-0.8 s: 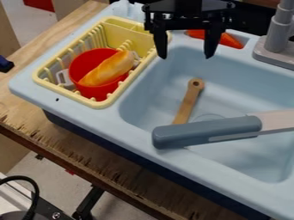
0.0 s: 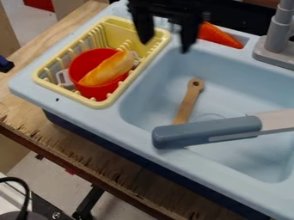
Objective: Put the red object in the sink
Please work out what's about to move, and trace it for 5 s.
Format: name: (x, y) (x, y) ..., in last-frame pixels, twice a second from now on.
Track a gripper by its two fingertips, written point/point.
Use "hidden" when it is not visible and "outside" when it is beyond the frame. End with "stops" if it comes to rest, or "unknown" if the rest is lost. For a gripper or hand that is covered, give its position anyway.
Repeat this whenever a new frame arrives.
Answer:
red pot with gray handles: (99, 74) (99, 74) (99, 74) (99, 74) (99, 74) (99, 74) (98, 75) (98, 76) (98, 77) (98, 76) (98, 64)
toy bread loaf: (108, 69) (108, 69) (108, 69) (108, 69) (108, 69) (108, 69) (108, 71) (108, 73) (109, 73) (111, 69) (111, 50)
black robot gripper: (146, 43)/(185, 52) (108, 32)/(131, 49) (85, 50)/(95, 70) (90, 58)/(94, 81) (90, 60)/(91, 83) (89, 60)/(90, 83) (89, 68)/(89, 91) (91, 76)/(91, 100) (96, 82)/(95, 106) (97, 86)/(99, 104) (97, 69)/(105, 85)

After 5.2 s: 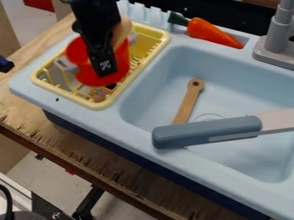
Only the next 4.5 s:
red pot with gray handles: (97, 58) (118, 48) (168, 44) (198, 60) (212, 74) (213, 88) (211, 98) (207, 98) (202, 96) (201, 96)
toy bread loaf: (112, 40) (136, 25) (191, 24) (221, 41) (233, 58) (236, 77) (236, 90) (232, 89) (221, 89) (219, 89)
wooden spoon: (184, 115) (184, 115) (184, 115) (184, 115) (184, 115) (184, 115) (183, 115) (180, 115) (177, 115) (177, 115)
black robot gripper: (97, 60)/(108, 75) (117, 44)/(134, 63) (164, 39)/(188, 64) (193, 57)/(217, 81) (207, 72)/(230, 94) (212, 87)/(235, 109) (213, 98)/(235, 120) (210, 98)/(233, 120) (202, 91)/(231, 113) (207, 80)/(238, 98)

